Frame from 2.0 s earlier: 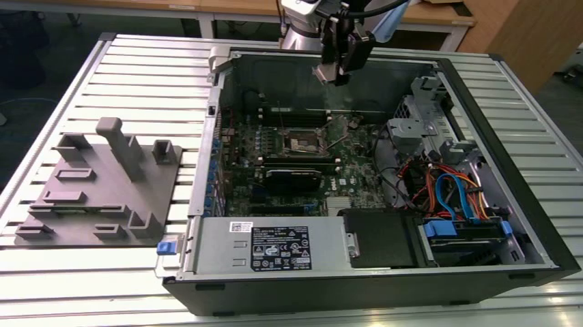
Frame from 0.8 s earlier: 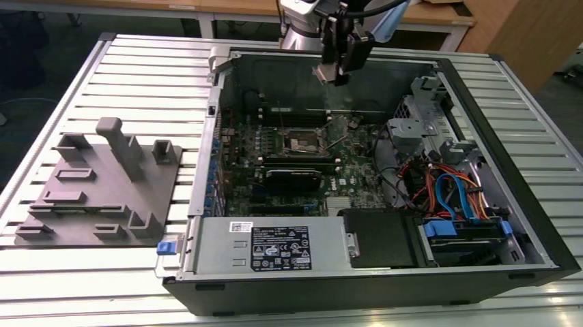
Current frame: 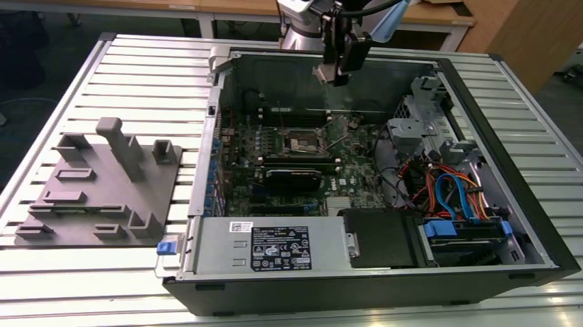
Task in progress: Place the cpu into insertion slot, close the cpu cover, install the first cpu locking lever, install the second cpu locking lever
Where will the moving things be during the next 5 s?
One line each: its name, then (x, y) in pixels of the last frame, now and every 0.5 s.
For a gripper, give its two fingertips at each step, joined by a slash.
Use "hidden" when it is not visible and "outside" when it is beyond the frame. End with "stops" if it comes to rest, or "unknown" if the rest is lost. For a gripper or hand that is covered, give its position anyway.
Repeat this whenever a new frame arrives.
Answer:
silver square CPU: (329, 74) (329, 74) (329, 74) (329, 74) (329, 74) (327, 78) (325, 83) (323, 86) (322, 88) stops
gripper: (337, 93)/(328, 75) (337, 93)/(328, 75) (337, 93)/(328, 75) (336, 93)/(328, 75) (335, 95)/(329, 77) (331, 100)/(326, 81) (328, 103)/(324, 85) (326, 106)/(322, 88) stops

